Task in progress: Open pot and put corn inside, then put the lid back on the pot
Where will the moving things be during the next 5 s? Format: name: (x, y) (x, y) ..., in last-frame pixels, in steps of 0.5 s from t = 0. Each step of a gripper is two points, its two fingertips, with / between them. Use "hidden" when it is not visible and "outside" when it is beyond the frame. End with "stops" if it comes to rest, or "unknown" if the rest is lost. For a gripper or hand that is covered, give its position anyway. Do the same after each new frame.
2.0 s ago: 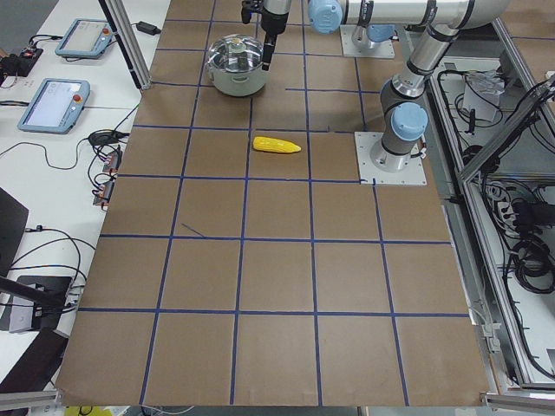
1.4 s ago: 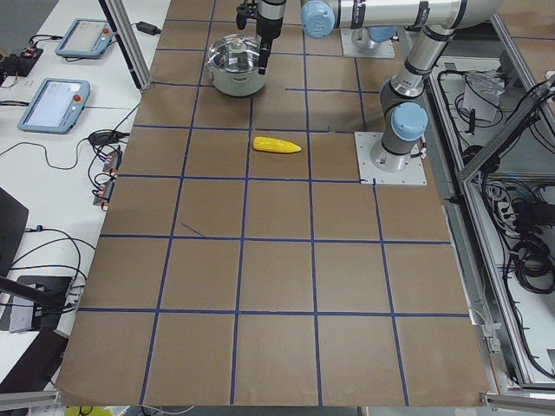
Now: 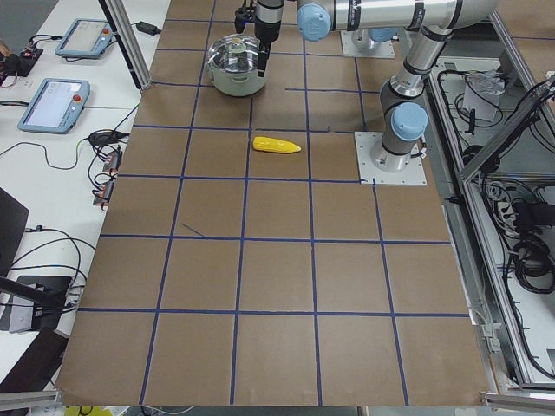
robot's left gripper: (261, 77)/(264, 60) (261, 73)/(264, 56) (260, 75)/(264, 59) (256, 80)/(260, 64) (256, 83)/(260, 67) (257, 84)/(261, 68) (258, 84)/(261, 68) (258, 85)/(261, 69) (257, 85)/(261, 69) (256, 85)/(259, 69) (254, 94)/(256, 77)
robot's right gripper: outside outside outside outside outside outside outside outside outside (253, 3)/outside (253, 3)/outside

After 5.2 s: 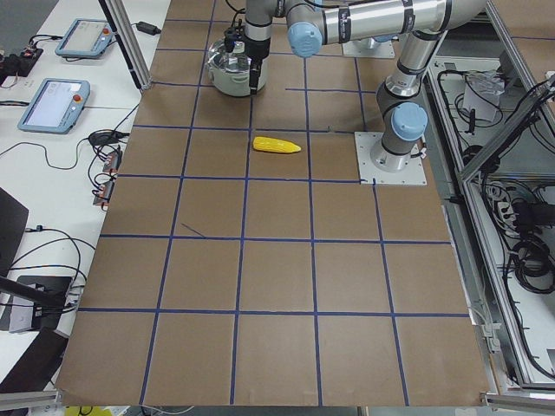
robot's right gripper: (252, 2)/outside outside (250, 12)/(248, 2) (253, 23)/(249, 12) (248, 34)/(244, 23) (243, 41)/(236, 30) (244, 43)/(235, 33) (243, 47)/(235, 37) (243, 47)/(236, 39) stops

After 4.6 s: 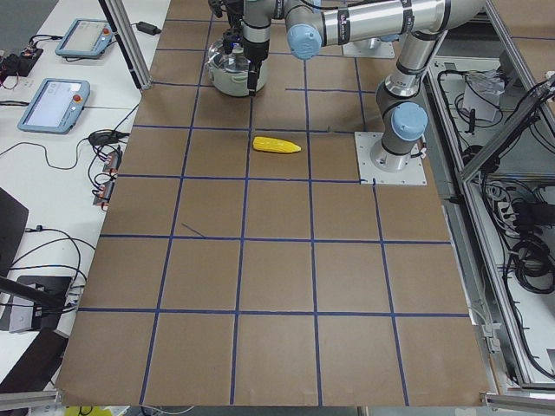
glass pot lid: (236, 53) (236, 53) (236, 53) (236, 50) (234, 45) (231, 38) (231, 29) (232, 17) (233, 6) (233, 3) (234, 0)
robot's left gripper: (253, 96)/(256, 80) (253, 96)/(256, 79) (253, 96)/(256, 79) (253, 96)/(256, 79) (253, 96)/(256, 79) (253, 96)/(256, 79) (253, 97)/(256, 81) (253, 117)/(258, 100) (255, 142)/(262, 126) (256, 145)/(265, 128) (257, 145)/(267, 129)
robot's right gripper: (243, 48)/(237, 41) (243, 49)/(237, 42) (242, 49)/(237, 43) (240, 46)/(235, 41) (237, 39)/(232, 34) (236, 34)/(231, 29) (235, 20)/(231, 14) (233, 8)/(230, 2) outside outside outside

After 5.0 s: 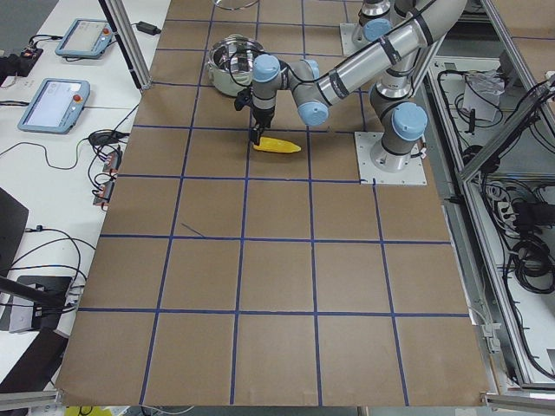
yellow corn cob: (276, 146) (276, 146) (276, 146) (276, 146) (276, 146) (276, 146) (275, 146) (275, 146) (275, 143) (273, 125) (267, 91)
glass pot lid: (234, 0) (235, 1) (236, 2) (235, 5) (231, 8) (227, 11) (229, 17) (230, 23) (231, 28) stops
robot's left gripper: (257, 145)/(267, 129) (259, 147)/(268, 131) (260, 152)/(268, 135) (264, 153)/(270, 136) (267, 154)/(273, 137) (269, 155)/(274, 137) (272, 155)/(276, 138) (271, 154)/(273, 141) (271, 148)/(272, 143) (272, 134)/(272, 130) (264, 91)/(264, 87)
robot's right gripper: outside outside outside outside outside (228, 3)/outside (229, 11)/(228, 6) (230, 19)/(230, 13) (231, 23)/(230, 18) stops

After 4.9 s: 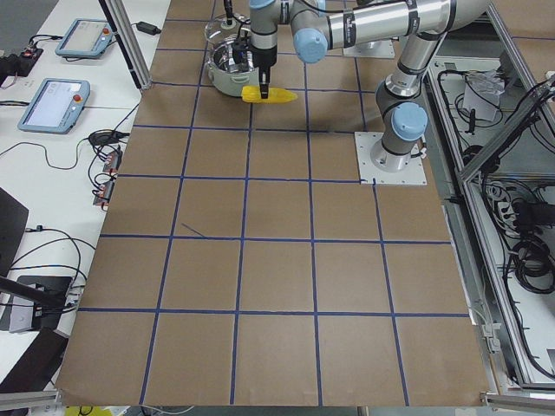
yellow corn cob: (268, 95) (263, 75) (258, 55) (245, 50) (235, 46) (232, 49) (235, 60) stops
glass pot lid: (230, 29) (228, 21) (227, 13) hidden hidden hidden hidden hidden hidden hidden (238, 30)
robot's left gripper: (265, 99)/(265, 96) (262, 70)/(262, 67) (254, 58)/(255, 55) (245, 51)/(245, 48) (228, 48)/(229, 45) (228, 50)/(229, 46) (234, 49)/(237, 36) (229, 58)/(233, 43) (221, 74)/(225, 58) (229, 77)/(231, 59) (245, 71)/(246, 53)
robot's right gripper: (229, 25)/(228, 20) (228, 16)/(228, 11) (229, 5)/outside outside outside outside outside outside outside (244, 2)/outside (240, 21)/(240, 15)

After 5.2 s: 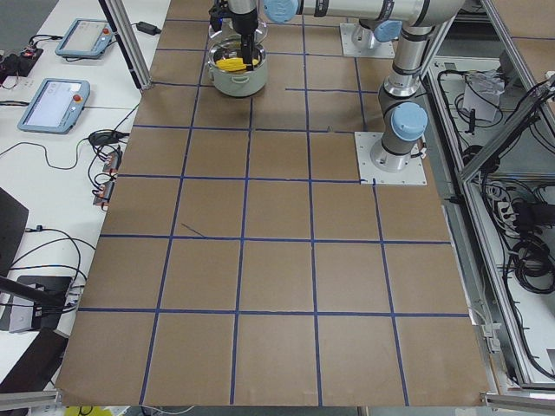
glass pot lid: (238, 30) (237, 38) (236, 46) (235, 51) stops
robot's left gripper: (252, 71)/(253, 53) (263, 76)/(264, 57) (264, 77)/(265, 58) (261, 80)/(262, 62) stops
robot's right gripper: (239, 27)/(239, 21) (237, 40)/(237, 33) (238, 43)/(238, 37) (238, 45)/(238, 39) (239, 47)/(239, 40) stops

